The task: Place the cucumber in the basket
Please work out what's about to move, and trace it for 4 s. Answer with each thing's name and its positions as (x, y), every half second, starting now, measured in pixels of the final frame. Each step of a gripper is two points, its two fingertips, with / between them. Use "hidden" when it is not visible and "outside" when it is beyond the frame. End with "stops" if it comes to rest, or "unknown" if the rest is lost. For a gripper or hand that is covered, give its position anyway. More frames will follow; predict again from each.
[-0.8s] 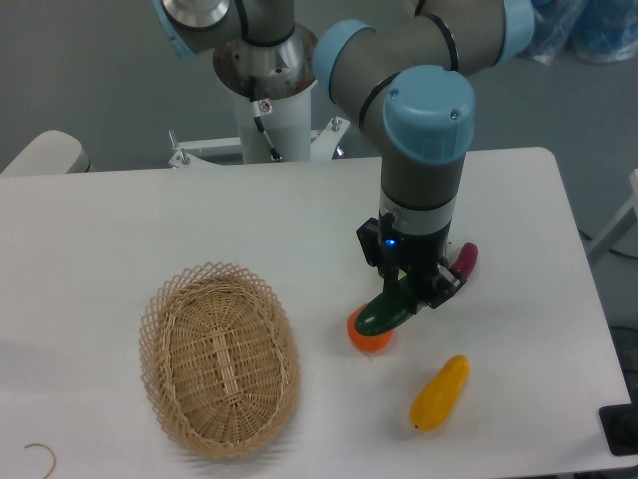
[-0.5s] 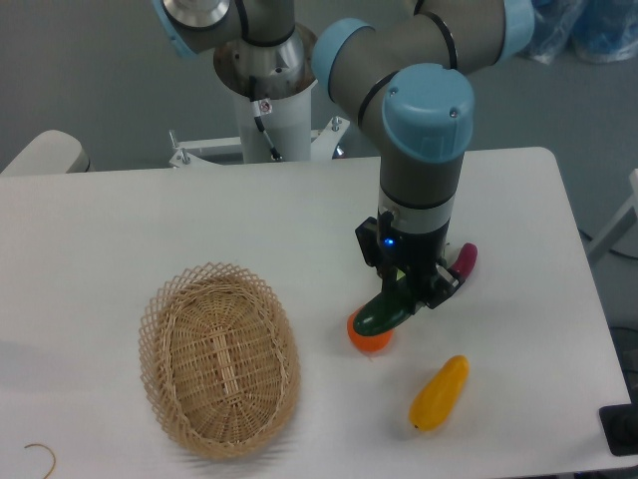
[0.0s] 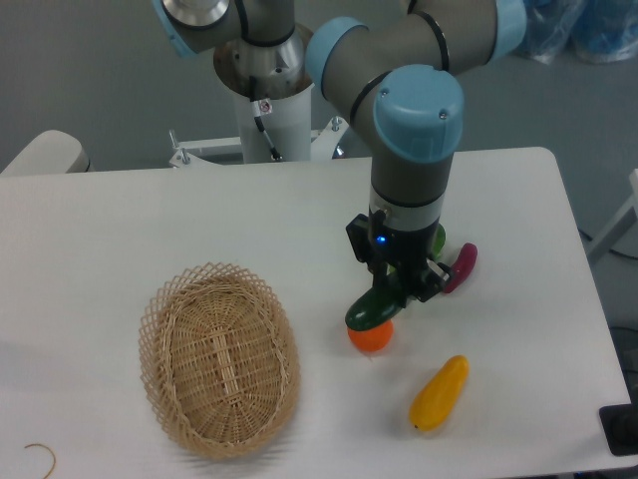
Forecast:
dark green cucumber: (395, 289) (320, 297) (243, 337) (231, 352) (222, 365) (223, 372) stops
gripper: (400, 302)/(388, 293) (328, 302)/(315, 297) (250, 337)/(237, 334) (228, 364)/(216, 362) (230, 372)/(216, 369) (249, 376)/(195, 367) (315, 370)/(252, 366) (441, 314)/(377, 294) (490, 270)/(437, 234)

